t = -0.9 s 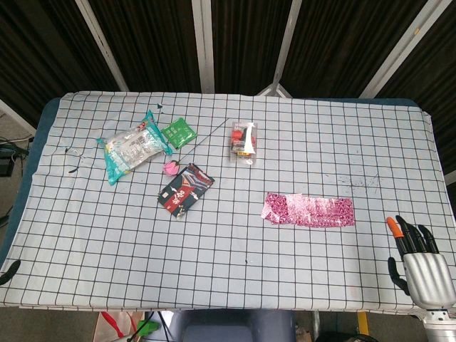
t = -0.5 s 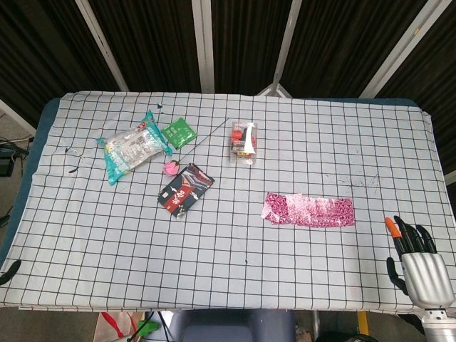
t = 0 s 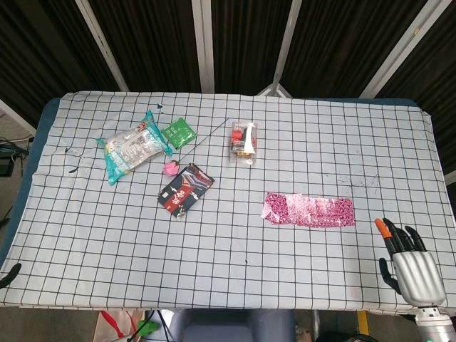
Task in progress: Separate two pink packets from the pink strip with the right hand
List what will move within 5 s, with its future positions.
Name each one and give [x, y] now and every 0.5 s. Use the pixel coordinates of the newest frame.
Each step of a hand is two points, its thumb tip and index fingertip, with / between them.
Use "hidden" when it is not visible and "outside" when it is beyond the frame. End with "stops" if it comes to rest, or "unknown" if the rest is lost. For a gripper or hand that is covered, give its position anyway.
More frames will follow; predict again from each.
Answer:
pink patterned card: [274, 209] [274, 209] [274, 209] [274, 209] [274, 209] [273, 208] [264, 208] [248, 211] [237, 215] stops
right robot hand: [382, 259]/[378, 220] [351, 247]/[339, 211] [317, 239]/[301, 210] [294, 239]/[276, 211] [284, 237]/[269, 211] [283, 237]/[269, 209] [273, 239]/[261, 211] [258, 241]/[246, 215] [245, 244]/[234, 218] [264, 236]/[254, 208] [278, 234]/[268, 206]

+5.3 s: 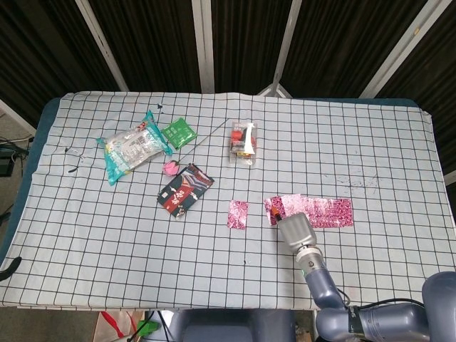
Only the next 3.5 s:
pink patterned card: [275, 211] [276, 215] [275, 225] [276, 230] [276, 230] [275, 228] [273, 239] [274, 255]
right robot hand: [284, 235]/[274, 208] [285, 241]/[274, 213] [288, 253]/[275, 226] [291, 262]/[277, 234] [291, 261]/[277, 232] [289, 256]/[276, 227] [290, 266]/[275, 238] [292, 281]/[276, 254]

